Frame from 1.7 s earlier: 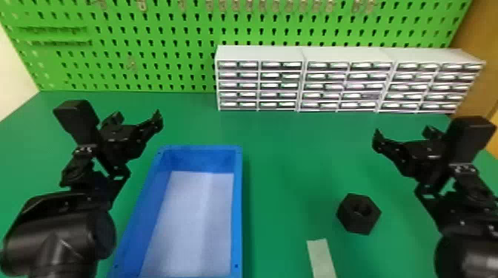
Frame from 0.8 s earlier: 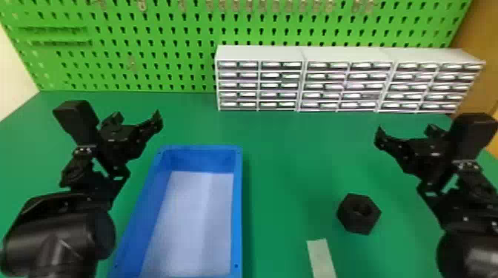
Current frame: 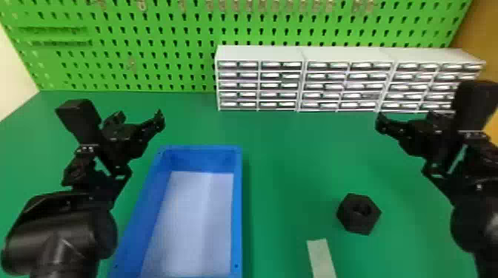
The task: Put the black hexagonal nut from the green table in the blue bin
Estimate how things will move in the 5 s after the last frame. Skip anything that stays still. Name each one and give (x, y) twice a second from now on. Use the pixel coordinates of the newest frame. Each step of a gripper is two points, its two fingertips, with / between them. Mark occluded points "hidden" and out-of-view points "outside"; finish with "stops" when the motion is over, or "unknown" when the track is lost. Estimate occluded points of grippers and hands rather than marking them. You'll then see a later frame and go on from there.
robot's right gripper: (380, 114)/(425, 114) (381, 121)/(426, 123) (383, 138)/(428, 143) (388, 155)/(435, 159) (387, 158)/(434, 161) (377, 170)/(421, 173) (367, 182)/(408, 186) (361, 191)/(400, 194) (357, 200)/(397, 203) (358, 207)/(398, 210) (361, 211)/(401, 216)

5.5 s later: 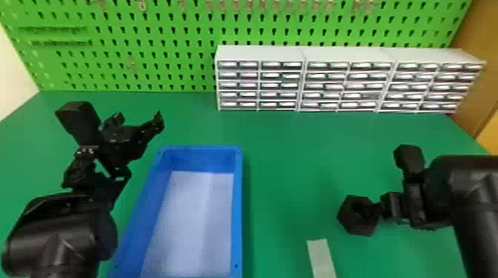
black hexagonal nut: (359, 215) (363, 214) (367, 213) (364, 200) (362, 188) (359, 176) (357, 154) (355, 135) (353, 123) (348, 113) (331, 111)
robot's right gripper: (364, 216)/(395, 220) (373, 217)/(381, 218) (371, 217)/(379, 218) (366, 211)/(373, 212) (365, 196)/(372, 197) (362, 176)/(369, 177) (359, 151)/(365, 152) (358, 133)/(364, 133) (358, 117)/(365, 116) (351, 108)/(358, 107) (334, 107)/(341, 107)

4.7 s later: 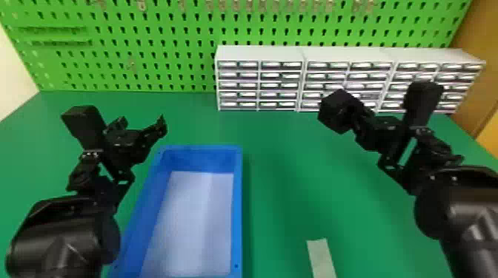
black hexagonal nut: (341, 111) (325, 111) (304, 113) (282, 118) (265, 124) (245, 135) (227, 146) (212, 159) (202, 168) (200, 169) (200, 174)
robot's right gripper: (344, 107)/(351, 107) (327, 107)/(334, 106) (306, 108)/(312, 108) (284, 114)/(290, 113) (266, 120)/(271, 118) (246, 129)/(251, 127) (227, 142)/(232, 140) (213, 155)/(218, 153) (203, 164)/(208, 162) (201, 164)/(206, 162) (199, 167)/(216, 158)

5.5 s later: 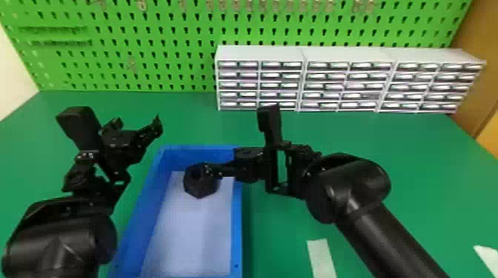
robot's right gripper: (204, 166)/(231, 152) (211, 161)/(239, 148) (240, 144)/(267, 135) (277, 134)/(306, 129) (314, 130)/(344, 126) (343, 130)/(376, 128) (356, 137)/(391, 134) (361, 139)/(398, 134) (365, 136)/(404, 129) (365, 142)/(405, 135) (365, 142)/(405, 135)

